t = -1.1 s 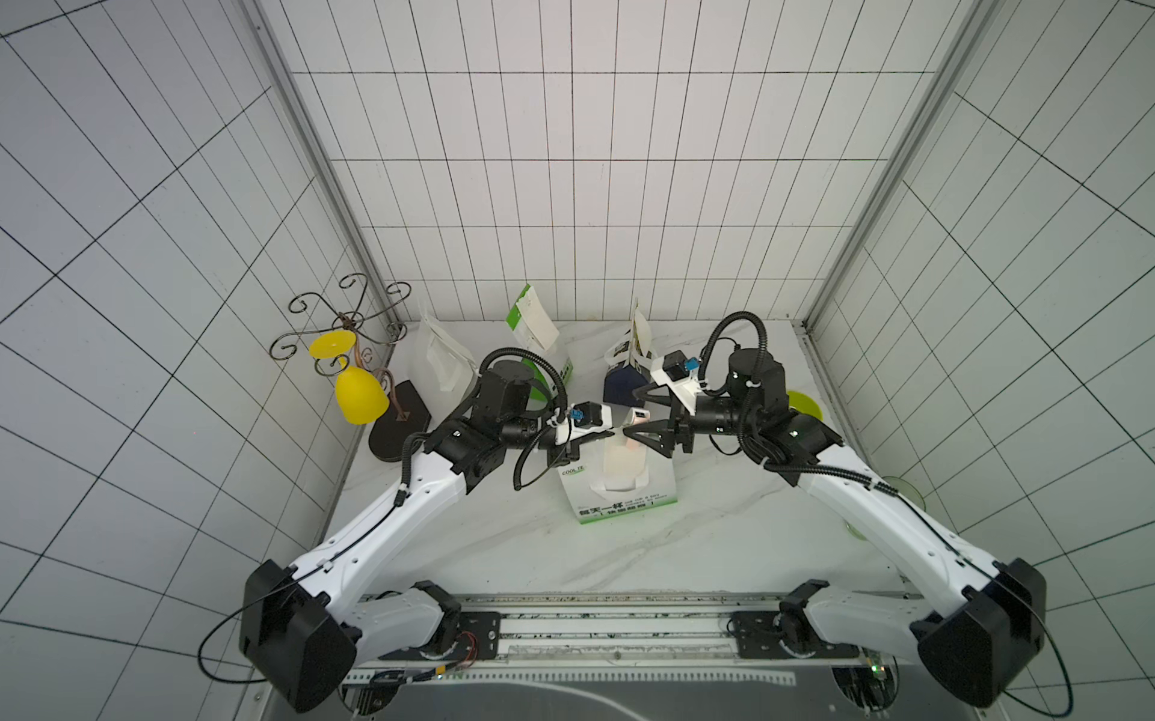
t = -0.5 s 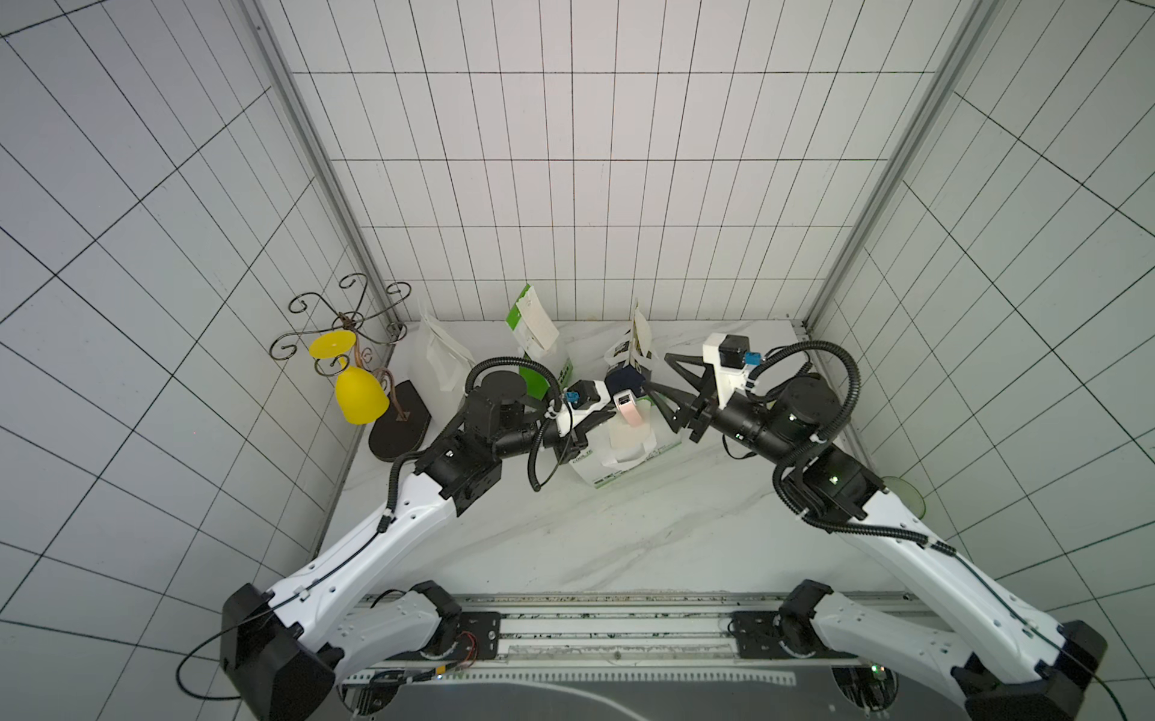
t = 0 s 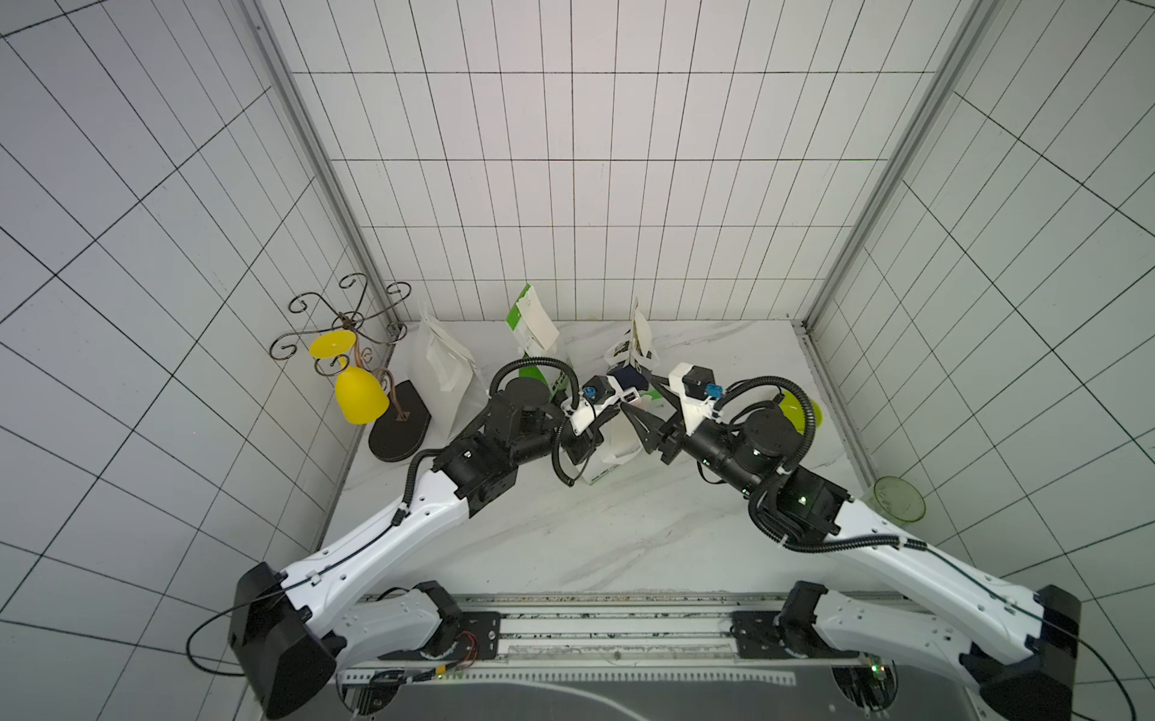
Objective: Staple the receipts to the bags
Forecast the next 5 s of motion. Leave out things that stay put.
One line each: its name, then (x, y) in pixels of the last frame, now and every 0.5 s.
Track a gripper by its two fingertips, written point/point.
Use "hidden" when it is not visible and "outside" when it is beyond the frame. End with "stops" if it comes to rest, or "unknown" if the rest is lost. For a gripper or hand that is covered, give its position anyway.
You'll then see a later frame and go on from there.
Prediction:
small pink stapler: (632, 400) (633, 398) (638, 394) (641, 391) hidden (705, 404) (700, 455) (700, 473) stops
robot's left gripper: (616, 410)/(618, 411) (617, 412)/(618, 413) (620, 408)/(621, 409) (621, 409)/(622, 410) (613, 392)/(614, 394) (603, 374)/(614, 390) (587, 350)/(613, 378) (515, 323)/(562, 346) (459, 345)/(520, 354) (442, 404)/(492, 401) (470, 413)/(514, 418)
robot's right gripper: (621, 404)/(647, 380) (619, 396)/(629, 388) (620, 389)/(631, 382) (645, 373)/(657, 368) (692, 352)/(705, 349) (700, 385)/(712, 384) (690, 447)/(700, 446) (691, 474)/(703, 473) (683, 433)/(713, 433) (710, 376)/(753, 384) (714, 370)/(757, 382)

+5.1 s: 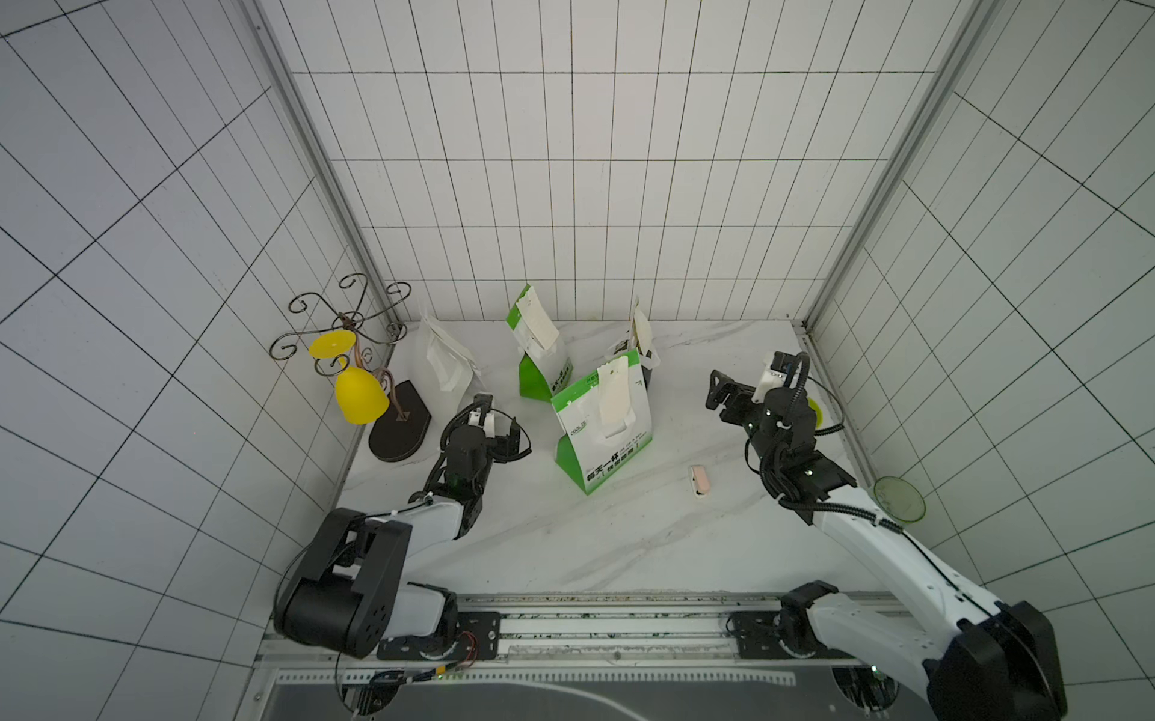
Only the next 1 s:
robot's right gripper: (716, 373)/(759, 385) (741, 373)/(779, 387) (768, 401)/(814, 415)

